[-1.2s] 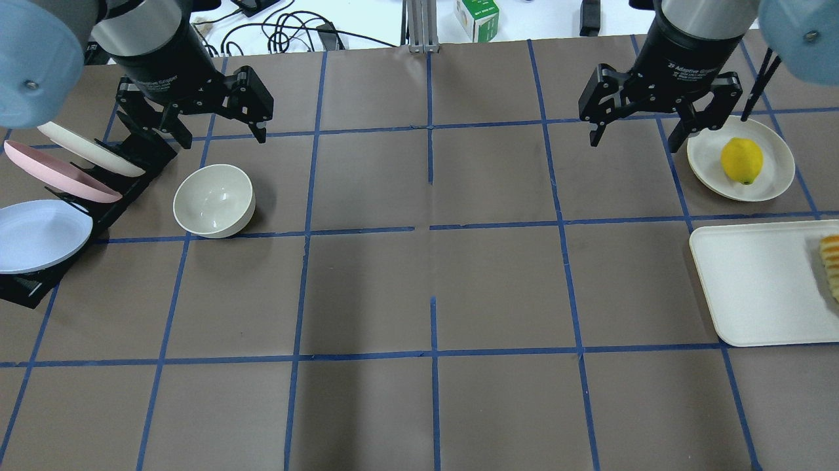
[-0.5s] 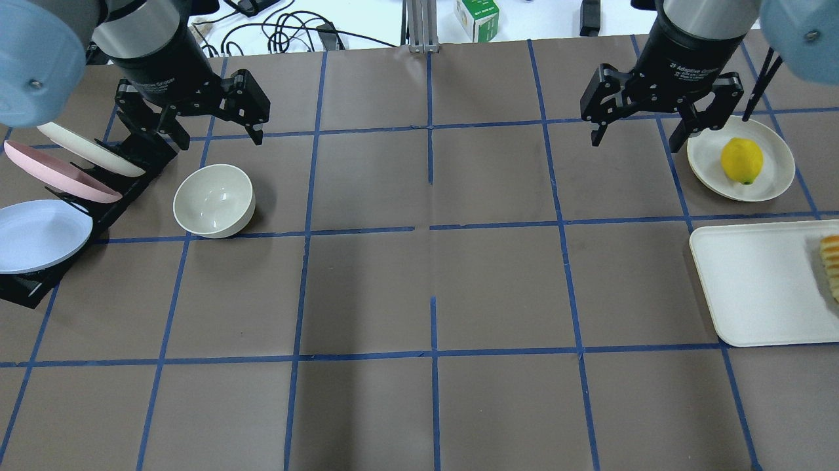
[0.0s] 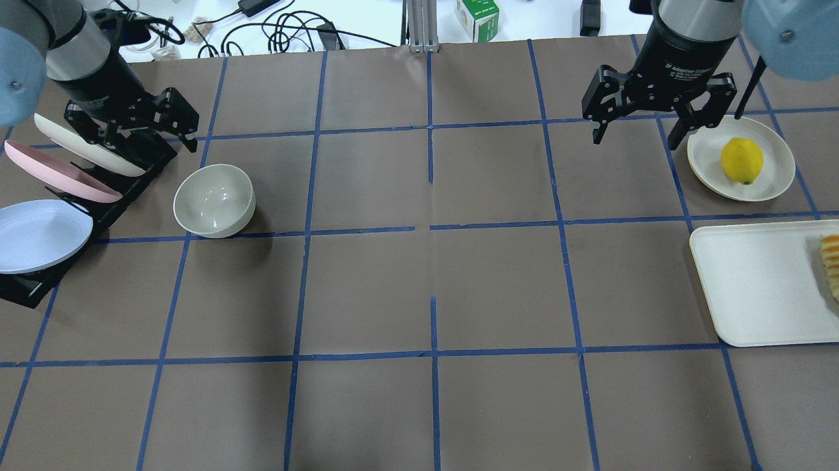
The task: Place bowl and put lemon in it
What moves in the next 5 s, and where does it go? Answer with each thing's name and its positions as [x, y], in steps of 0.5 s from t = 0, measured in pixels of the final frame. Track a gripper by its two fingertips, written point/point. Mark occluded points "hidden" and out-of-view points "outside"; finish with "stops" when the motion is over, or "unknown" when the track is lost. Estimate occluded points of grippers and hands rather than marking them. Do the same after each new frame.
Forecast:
white bowl: [214, 200] [214, 200] [214, 199] [218, 192] [237, 183] [333, 180] [427, 193] [435, 203] stops
yellow lemon: [742, 160] [742, 160] [742, 160] [742, 160] [742, 160] [743, 160] [741, 157] [725, 147] [654, 150] [576, 161] [497, 171]
robot's left gripper: [136, 154]/[193, 148] [141, 187]/[189, 183] [154, 195]/[195, 194] [178, 201]/[182, 201] [201, 183]/[201, 183] [322, 178]/[322, 178] [396, 202]/[396, 202] [397, 209]/[399, 209] [353, 185]/[395, 179] [270, 150]/[327, 144] [213, 145]/[279, 139]
robot's right gripper: [600, 139]/[669, 145] [667, 124]/[731, 127] [721, 127]/[777, 125] [740, 144]/[789, 140] [727, 156]/[773, 154] [723, 159]/[762, 158] [731, 157]/[764, 156] [707, 145]/[743, 146] [638, 135]/[676, 137] [537, 145]/[575, 149] [470, 169]/[507, 176]

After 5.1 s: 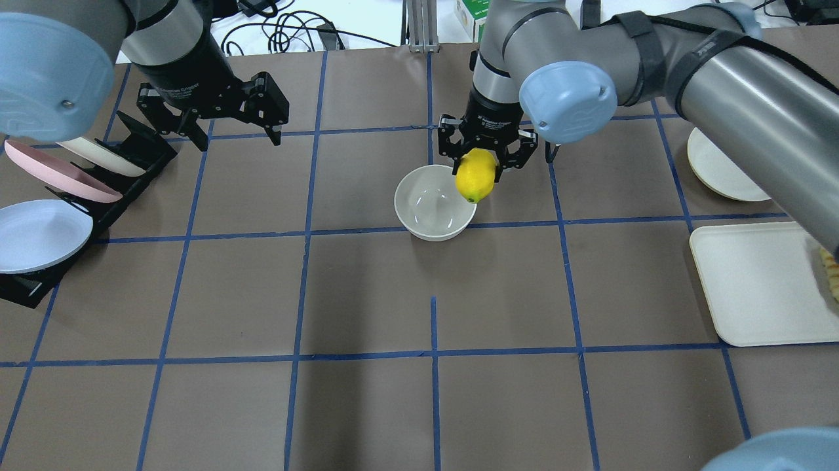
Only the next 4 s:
yellow lemon: [476, 174] [448, 188] [430, 198] [430, 202] [430, 206] stops
robot's right gripper: [457, 172]/[493, 179] [424, 177]/[458, 185] [415, 200]/[448, 208] [415, 202]/[447, 210] [416, 203]/[447, 210] [418, 199]/[454, 207] [419, 189]/[465, 199] [478, 146]/[532, 160] [592, 123]/[654, 137]

